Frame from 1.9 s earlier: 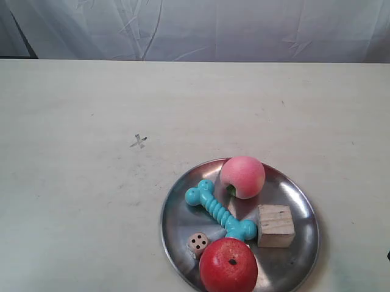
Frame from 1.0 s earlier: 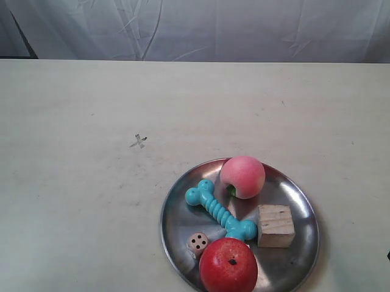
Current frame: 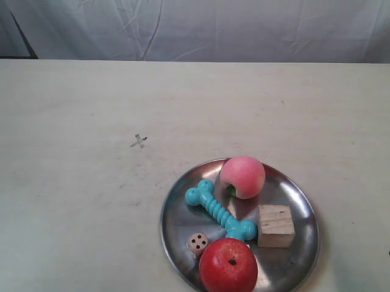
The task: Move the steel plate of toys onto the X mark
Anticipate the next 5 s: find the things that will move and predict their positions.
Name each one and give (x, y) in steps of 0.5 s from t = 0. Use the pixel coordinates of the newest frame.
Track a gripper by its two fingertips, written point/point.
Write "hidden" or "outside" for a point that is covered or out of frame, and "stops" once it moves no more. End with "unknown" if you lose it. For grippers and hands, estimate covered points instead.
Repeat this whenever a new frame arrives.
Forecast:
round steel plate: (240, 228) (240, 228) (240, 228) (240, 228) (240, 228) (240, 228) (239, 227) (233, 226) (227, 224) (213, 188) (176, 139)
red apple: (228, 266) (228, 266) (228, 266) (228, 266) (228, 266) (228, 266) (226, 265) (218, 264) (208, 259) (193, 221) (157, 169)
pink peach: (243, 177) (243, 177) (243, 177) (243, 177) (243, 177) (243, 177) (242, 177) (239, 176) (236, 174) (226, 142) (189, 98)
turquoise toy bone: (220, 212) (220, 212) (220, 212) (220, 212) (220, 212) (220, 212) (219, 212) (215, 209) (210, 206) (199, 171) (163, 125)
wooden cube: (275, 226) (275, 226) (275, 226) (275, 226) (275, 226) (275, 226) (274, 226) (268, 225) (262, 224) (246, 190) (206, 141)
small wooden die: (198, 243) (198, 243) (198, 243) (198, 243) (198, 243) (198, 243) (197, 242) (191, 238) (184, 232) (173, 196) (140, 149)
robot's left gripper: outside outside outside (60, 125)/(60, 125) (144, 210)/(160, 206) (147, 217)/(165, 211) (165, 221)/(182, 216) (166, 221)/(183, 217) (166, 210)/(168, 210) (161, 172)/(163, 172) (116, 120)/(119, 119)
robot's right gripper: outside outside outside (322, 137)/(322, 137) (307, 202)/(319, 206) (318, 209)/(349, 219) (313, 218)/(340, 228) (291, 221)/(313, 234) (293, 234)/(297, 236) (279, 199)/(282, 201) (234, 139)/(236, 140)

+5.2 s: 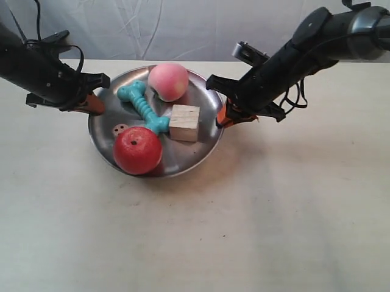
round steel plate: (156, 120) (137, 131) (129, 144) stops
red apple: (138, 150) (118, 157) (109, 166) stops
pink peach: (168, 82) (150, 94) (142, 109) stops
turquoise toy bone: (143, 108) (125, 118) (119, 131) stops
wooden cube: (185, 123) (163, 132) (155, 145) stops
small wooden die: (121, 132) (102, 141) (94, 152) stops
robot's left gripper: (100, 110)/(103, 109) (81, 132)/(86, 131) (74, 131)/(80, 131) (67, 129)/(82, 129) (62, 92)/(63, 92) outside outside outside outside stops
robot's right gripper: (216, 126)/(218, 127) (192, 145)/(194, 146) (180, 145)/(194, 148) (184, 137)/(202, 141) (220, 113)/(221, 113) (281, 67)/(282, 66) (307, 102)/(307, 102) (365, 106)/(365, 106) outside outside outside

